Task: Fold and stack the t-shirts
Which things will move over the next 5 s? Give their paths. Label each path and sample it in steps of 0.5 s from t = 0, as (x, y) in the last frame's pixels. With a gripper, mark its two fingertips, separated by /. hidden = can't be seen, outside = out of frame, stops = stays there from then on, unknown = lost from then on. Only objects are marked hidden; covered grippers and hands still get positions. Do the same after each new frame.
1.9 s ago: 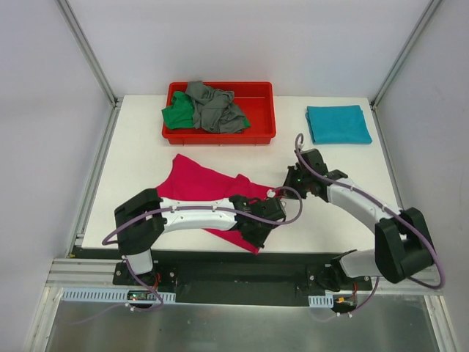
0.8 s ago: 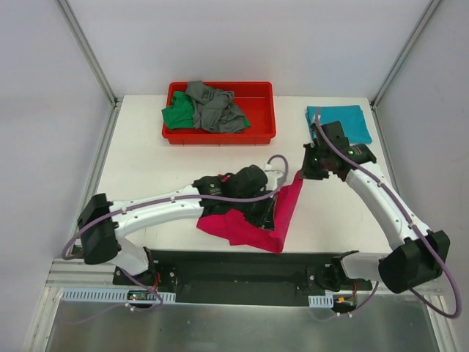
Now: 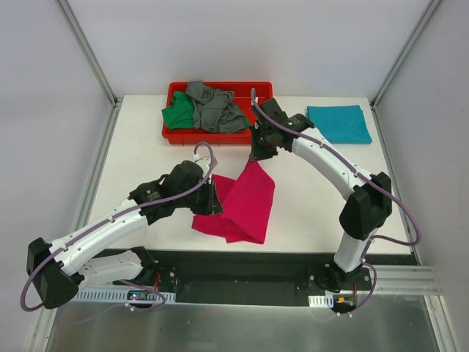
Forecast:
magenta t-shirt: (239, 205) (233, 205) (229, 205) (229, 205) (231, 205) (235, 215) stops
robot's left gripper: (223, 209)/(223, 209) (205, 210)/(205, 210) (193, 215)/(195, 215) (181, 227)/(205, 219) (195, 218)/(215, 207) (204, 194)/(224, 187) (189, 198)/(210, 192) (201, 207)/(214, 203) (203, 204)/(213, 202) (211, 203)/(211, 203) (210, 201)/(210, 201)
robot's right gripper: (253, 159)/(253, 159) (235, 163)/(235, 163) (217, 163)/(225, 163) (223, 170)/(244, 166) (233, 191)/(253, 188) (245, 223)/(267, 224) (256, 194)/(279, 195) (256, 194)/(279, 194) (254, 192)/(277, 192) (255, 189)/(269, 188) (260, 185)/(260, 185)

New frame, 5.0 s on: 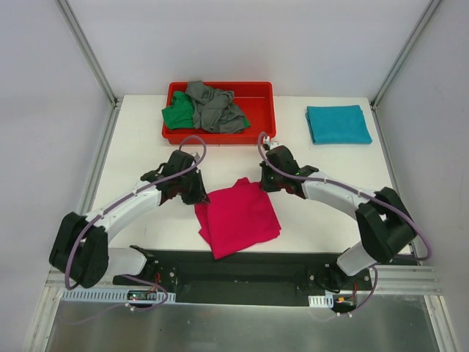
magenta t-shirt: (236, 218) (232, 216) (226, 215) (243, 219) (242, 219) (237, 218) (233, 217) (233, 217) (235, 211) (238, 202) (238, 199)
robot's left gripper: (210, 201)/(210, 201) (201, 202)/(201, 202) (191, 208)/(191, 208) (230, 194)/(230, 194) (223, 190)/(223, 190) (208, 194)/(208, 194) (197, 199)/(197, 199) (194, 203)/(194, 203) (200, 185)/(200, 185) (210, 173)/(210, 173) (196, 174)/(217, 169)
robot's right gripper: (260, 186)/(260, 186) (250, 182)/(250, 182) (243, 180)/(243, 180) (280, 208)/(280, 208) (277, 205)/(277, 205) (264, 203)/(264, 203) (252, 204)/(252, 204) (257, 198)/(257, 198) (267, 186)/(267, 186) (272, 182)/(272, 182) (265, 170)/(283, 174)

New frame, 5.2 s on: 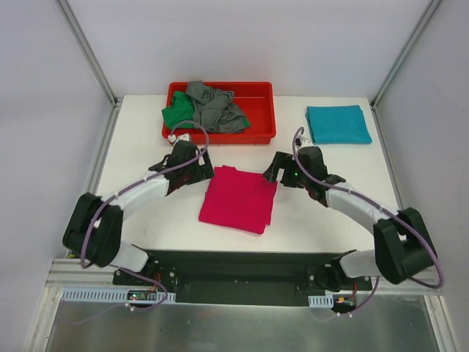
magenta t-shirt: (238, 199) (238, 199) (236, 199) (235, 197) (280, 176) (298, 148) (311, 124) (312, 111) (316, 105) (320, 101) (324, 99)
robot's left gripper: (191, 179)/(213, 172) (184, 203)/(203, 194) (186, 209)/(204, 200) (184, 210)/(202, 201) (179, 211)/(198, 201) (177, 209)/(198, 201) (179, 205)/(200, 197) stops
robot's right gripper: (264, 175)/(283, 178) (257, 202)/(277, 205) (255, 205)/(268, 206) (259, 200)/(259, 200) (300, 166)/(300, 166) (311, 130)/(311, 130) (324, 104)/(324, 104) (322, 91)/(323, 91) (332, 87)/(333, 87) (331, 87)/(331, 87) (339, 82)/(339, 82)

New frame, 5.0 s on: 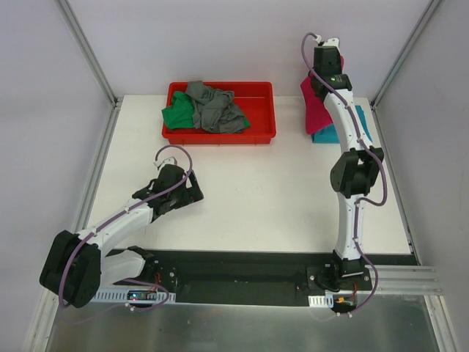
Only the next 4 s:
magenta t-shirt: (324, 99) (332, 102) (338, 111) (343, 114) stops
robot's left gripper: (180, 202)/(202, 194) (180, 201)/(202, 194) (180, 197)/(202, 189) (181, 195)/(203, 188) (180, 192)/(202, 184) (180, 194)/(202, 186) (180, 194)/(202, 186) (180, 193)/(202, 186) (174, 192)/(195, 184)
robot's right gripper: (339, 82)/(340, 82) (352, 87)/(352, 87) (351, 96)/(351, 96) (352, 98)/(366, 99) (341, 107)/(363, 109) (318, 113)/(332, 112) (319, 130)/(324, 130) (315, 133)/(327, 132) (329, 122)/(355, 124)

